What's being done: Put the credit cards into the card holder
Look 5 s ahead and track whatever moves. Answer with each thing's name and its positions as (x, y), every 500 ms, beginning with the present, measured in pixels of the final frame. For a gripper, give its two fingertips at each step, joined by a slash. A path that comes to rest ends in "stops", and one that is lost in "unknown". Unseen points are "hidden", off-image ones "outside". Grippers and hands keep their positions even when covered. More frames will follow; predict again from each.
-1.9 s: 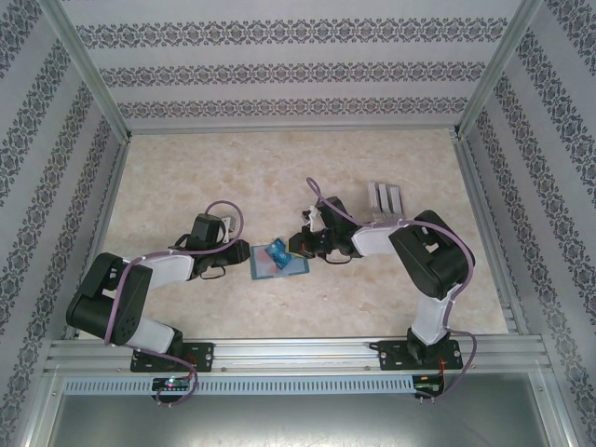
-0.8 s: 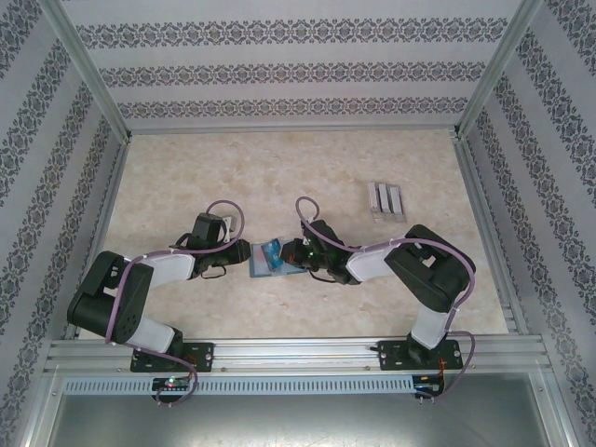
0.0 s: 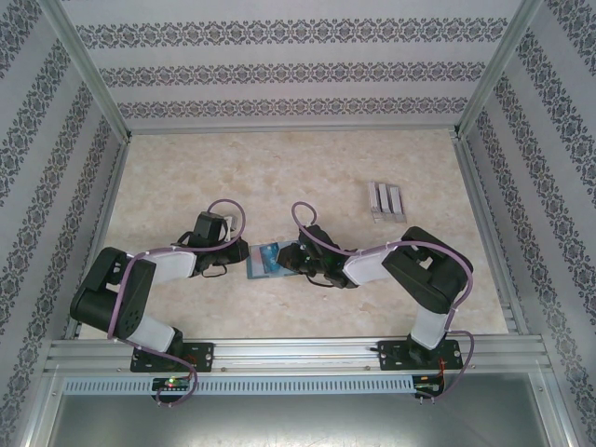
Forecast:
teal card holder: (275, 260) (273, 264) (272, 266) (272, 266) (271, 267) (270, 269) (268, 270) (275, 268) (282, 267) stops
blue credit card: (270, 258) (267, 261) (266, 262) (262, 263) (259, 264) (258, 264) (256, 264) (263, 267) (270, 269) stops
robot's left gripper: (246, 251)/(248, 250) (247, 250)/(248, 250) (247, 250)/(247, 250) (246, 250)/(247, 250) (246, 250)/(246, 250) (246, 250)/(247, 250) (246, 249)/(246, 249) (234, 251)/(242, 249) stops
robot's right gripper: (279, 258)/(281, 259) (273, 264)/(275, 265) (275, 264)/(275, 264) (270, 265)/(270, 265) (265, 263)/(270, 266) (261, 267)/(266, 269) (262, 264)/(272, 267) (275, 271)/(291, 273) (288, 258)/(302, 259) (294, 248)/(308, 246) (293, 261)/(305, 257)

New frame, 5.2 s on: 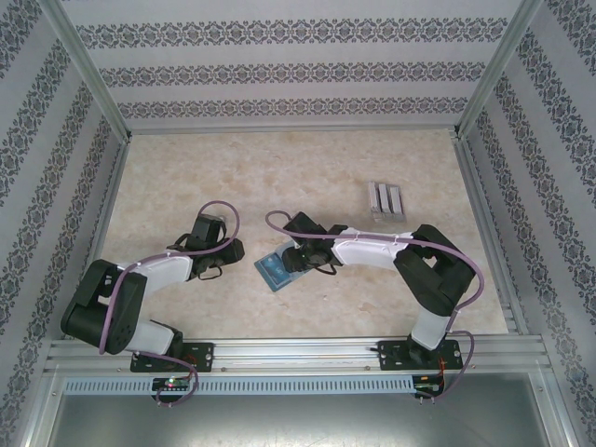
teal card holder: (286, 265) (278, 266) (278, 266) (273, 266) (270, 265) (270, 265) (263, 265) (259, 265) (256, 268) stops
blue credit card: (275, 270) (265, 270) (265, 270) (260, 269) (257, 269) (257, 269) (249, 270) (244, 270) (241, 273) stops
robot's left gripper: (231, 252)/(241, 250) (232, 251)/(242, 249) (233, 251)/(242, 249) (233, 250)/(243, 248) (234, 250)/(243, 248) (238, 248)/(241, 247) (244, 247)/(245, 247) (246, 248)/(246, 247) (246, 248)/(246, 248) (242, 251)/(242, 251) (227, 243)/(228, 243)
robot's right gripper: (289, 263)/(301, 259) (272, 264)/(281, 262) (288, 266)/(301, 262) (286, 268)/(297, 265) (285, 266)/(294, 264) (284, 268)/(293, 266) (280, 267)/(287, 266) (269, 264)/(278, 262) (259, 266)/(268, 264) (253, 265)/(262, 263) (244, 263)/(252, 261)

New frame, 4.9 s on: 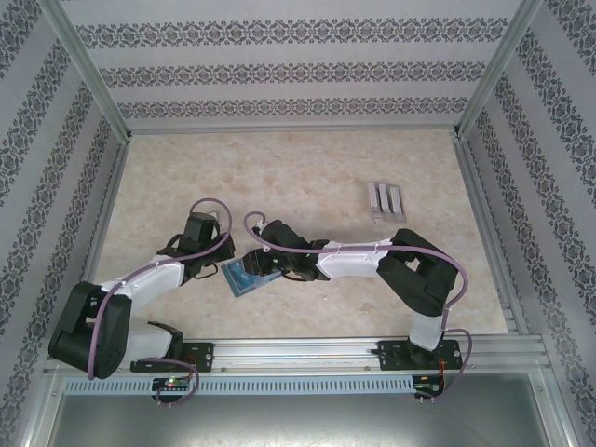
robot's left gripper: (231, 245)/(231, 245) (208, 245)/(209, 245) (198, 249)/(207, 246) (195, 253)/(218, 245) (197, 255)/(220, 247) (198, 257)/(221, 250) (198, 256)/(221, 249) (199, 255)/(221, 248) (203, 256)/(220, 250) (204, 255)/(220, 250) (211, 249)/(226, 245)
robot's right gripper: (245, 263)/(254, 261) (235, 269)/(244, 267) (240, 267)/(249, 264) (331, 199)/(349, 197) (390, 189)/(406, 191) (361, 187)/(380, 186) (378, 191)/(397, 187) (384, 188)/(398, 184) (382, 188)/(382, 188) (372, 185)/(373, 185) (299, 227)/(300, 227)

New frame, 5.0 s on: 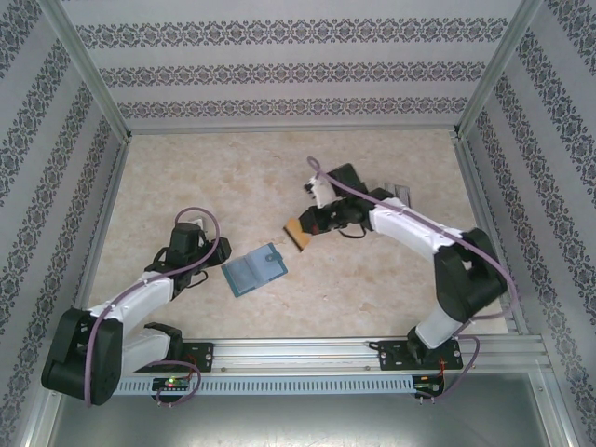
orange credit card with black stripe: (298, 234) (268, 259) (263, 266) (264, 265) (263, 267) (262, 268) (258, 270) (253, 271) (249, 271) stops
robot's left gripper: (211, 249)/(226, 245) (222, 269)/(230, 266) (225, 278)/(230, 276) stops
robot's right gripper: (301, 226)/(301, 226) (268, 255)/(268, 255) (265, 256)/(265, 256) (269, 257)/(270, 257) (274, 257)/(274, 257) (270, 259)/(271, 259) (267, 258)/(268, 258) (260, 263)/(260, 264) (255, 265)/(256, 265) (257, 267)/(261, 269) (253, 275)/(253, 275)

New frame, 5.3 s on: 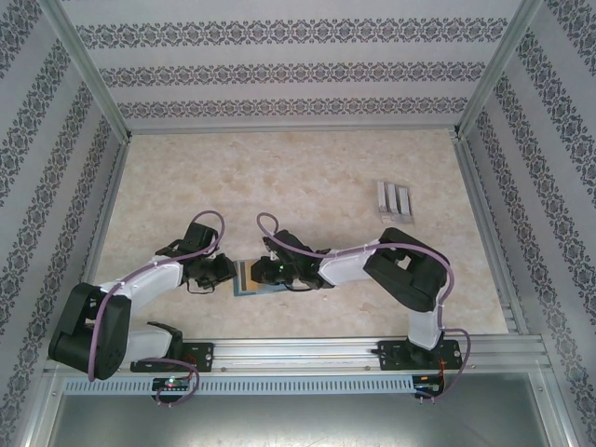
robot's left gripper: (228, 277)/(234, 274) (222, 278)/(238, 271) (225, 281)/(241, 274) (235, 280)/(249, 271) (245, 268)/(255, 261) (246, 268)/(257, 263) (248, 260)/(262, 256) (254, 263)/(263, 261) (253, 263)/(266, 260) (264, 258)/(275, 254) (273, 260)/(273, 260)
robot's right gripper: (251, 275)/(253, 276) (274, 268)/(289, 267) (277, 274)/(294, 269) (278, 273)/(286, 271) (272, 273)/(280, 272) (281, 269)/(293, 268) (288, 264)/(296, 264) (275, 276)/(291, 270) (286, 263)/(299, 259) (292, 264)/(296, 263) (286, 268)/(293, 267)

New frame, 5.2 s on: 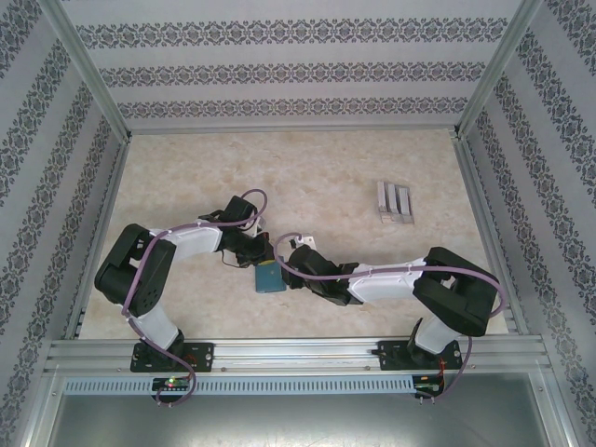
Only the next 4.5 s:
robot's right gripper: (285, 267)/(292, 266) (286, 266)/(291, 265) (286, 264)/(294, 264) (290, 262)/(290, 262) (283, 266)/(286, 265) (280, 266)/(285, 265) (282, 267)/(282, 267) (279, 267)/(279, 267) stops

